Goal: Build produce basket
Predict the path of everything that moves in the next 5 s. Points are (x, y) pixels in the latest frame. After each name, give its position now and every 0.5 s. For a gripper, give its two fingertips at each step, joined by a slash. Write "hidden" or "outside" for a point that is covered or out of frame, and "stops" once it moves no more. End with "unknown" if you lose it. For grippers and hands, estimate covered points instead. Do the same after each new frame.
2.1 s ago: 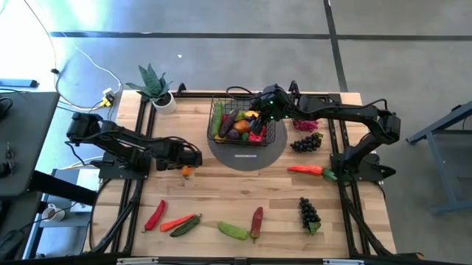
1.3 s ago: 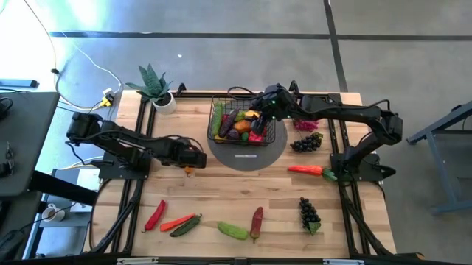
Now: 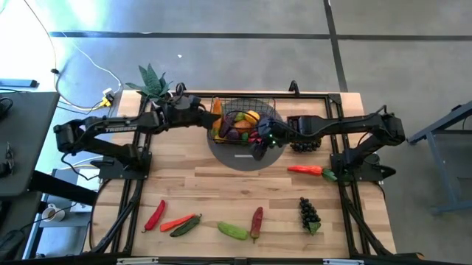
orange pepper: (217, 113) (226, 112) (237, 122) (241, 126) stops
carrot with green leaves: (312, 172) (312, 172) (312, 172) (312, 172) (312, 172) (312, 172) (312, 171) (311, 172) (309, 173) (297, 173) (275, 173)
robot's left gripper: (219, 115)/(221, 116) (225, 111)/(229, 113) (225, 106)/(230, 110) (227, 104)/(231, 109) (228, 104)/(232, 110) (227, 106)/(231, 112) (227, 110)/(231, 116) (212, 109)/(217, 114) (204, 103)/(209, 108) (204, 102)/(208, 109) (201, 105)/(206, 112)
robot's right gripper: (249, 145)/(255, 138) (257, 165)/(263, 158) (274, 172)/(281, 165) (296, 172)/(302, 163) (307, 168)/(310, 159) (305, 175)/(307, 166) (306, 174)/(308, 165) (306, 175)/(308, 166) (305, 173)/(306, 170) (293, 175)/(295, 172) (274, 178)/(276, 176)

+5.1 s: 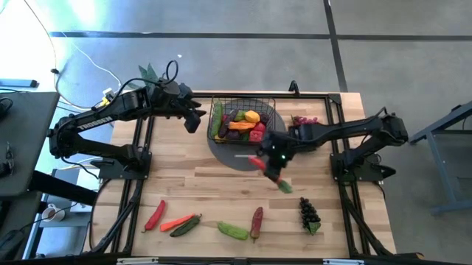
carrot with green leaves: (270, 173) (255, 154) (240, 134) (226, 115) (225, 119) stops
robot's left gripper: (201, 106)/(206, 112) (196, 112)/(200, 118) (195, 112)/(200, 118) (193, 114)/(198, 120) (192, 115)/(196, 122) (190, 115)/(195, 124) (187, 130)/(192, 138) (182, 161)/(186, 170) (173, 185)/(174, 196) (154, 197)/(162, 205) (153, 204)/(162, 211)
robot's right gripper: (266, 175)/(267, 173) (239, 143)/(240, 141) (235, 105)/(237, 104) (223, 110)/(225, 109) (220, 115)/(224, 115) (221, 114)/(226, 113) (222, 111)/(227, 109) (230, 116)/(234, 113) (234, 120)/(238, 116) stops

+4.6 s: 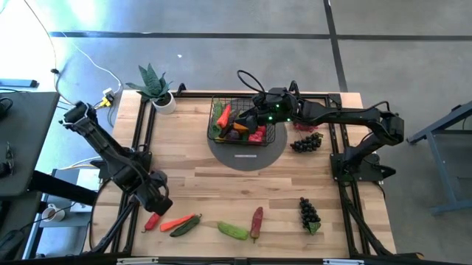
bright red chili pepper: (155, 216) (155, 216) (155, 216) (154, 214) (164, 202) (183, 182) (201, 162) (213, 137) (216, 115) (219, 117) (218, 127)
robot's left gripper: (153, 198)/(161, 206) (153, 204)/(162, 212) (156, 207)/(165, 213) (159, 207)/(163, 211) (168, 202)/(170, 203) (187, 176)/(189, 178) (207, 157)/(208, 158) (219, 129)/(221, 130) (219, 104)/(220, 105) (222, 110)/(224, 111) (220, 109)/(224, 112)
robot's right gripper: (235, 121)/(239, 117) (235, 122)/(239, 117) (235, 123)/(238, 119) (235, 129)/(237, 125) (234, 145)/(235, 139) (240, 157)/(243, 151) (246, 167)/(250, 161) (249, 170)/(255, 166) (249, 171)/(256, 169) stops

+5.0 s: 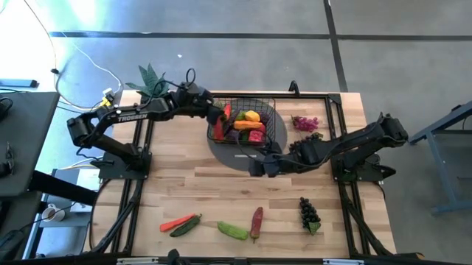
dark red pepper: (257, 224) (257, 224) (257, 224) (258, 223) (260, 222) (261, 222) (251, 210) (236, 176) (225, 144) (228, 125) (229, 123)
robot's left gripper: (220, 109)/(224, 112) (217, 101)/(221, 105) (208, 100)/(211, 105) (194, 109)/(198, 114) (191, 110)/(195, 115) (191, 110)/(195, 115) (191, 110)/(195, 115) (189, 118)/(193, 123) stops
robot's right gripper: (249, 170)/(256, 170) (252, 192)/(260, 193) (256, 211)/(265, 213) (254, 221)/(263, 224) (254, 222)/(263, 225) (255, 217)/(263, 219) (247, 207)/(251, 208) (233, 174)/(236, 175) (220, 142)/(222, 141) (224, 116)/(226, 115) (225, 120)/(227, 119)

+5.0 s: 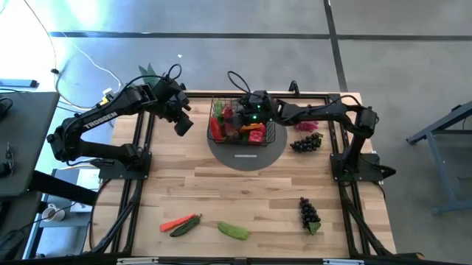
slim orange carrot: (176, 222) (176, 222) (176, 222) (176, 222) (176, 222) (176, 222) (176, 222) (176, 222) (176, 222) (176, 222) (184, 208)
robot's left gripper: (188, 118)/(193, 124) (186, 122)/(192, 129) (183, 146)/(188, 154) (176, 168)/(181, 177) (170, 189)/(173, 200) (169, 202)/(170, 214) (168, 214)/(168, 226) (166, 217)/(167, 229) (166, 219)/(167, 231) (166, 219)/(166, 228) (166, 220)/(167, 225)
robot's right gripper: (225, 120)/(227, 119) (225, 120)/(229, 118) (228, 117)/(231, 115) (232, 108)/(234, 105) (230, 113)/(232, 110) (227, 126)/(229, 122) (226, 136)/(227, 131) (226, 142)/(227, 137) (226, 144)/(227, 139) (226, 145)/(227, 140) (230, 142)/(230, 137)

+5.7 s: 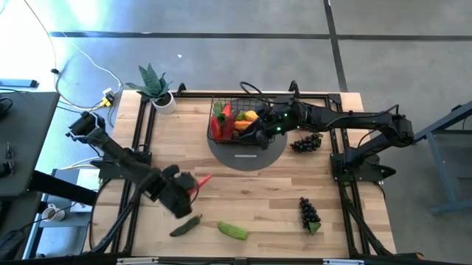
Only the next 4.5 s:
slim orange carrot: (195, 187) (207, 155) (219, 123) (225, 111) (224, 111) (223, 111) (221, 113) stops
robot's left gripper: (188, 190)/(190, 195) (203, 159)/(206, 163) (219, 131)/(222, 133) (222, 123)/(226, 124) (222, 125)/(227, 126) (222, 125)/(229, 128) (229, 123)/(234, 128) (234, 118)/(237, 124) (219, 100)/(223, 108) (214, 91)/(219, 99)
robot's right gripper: (240, 139)/(242, 133) (243, 132)/(247, 126) (247, 123)/(250, 117) (253, 123)/(257, 118) (253, 123)/(258, 118) (253, 126)/(259, 122) (256, 127)/(263, 125) (262, 116)/(270, 116) (275, 115)/(285, 115) (286, 112)/(295, 109)

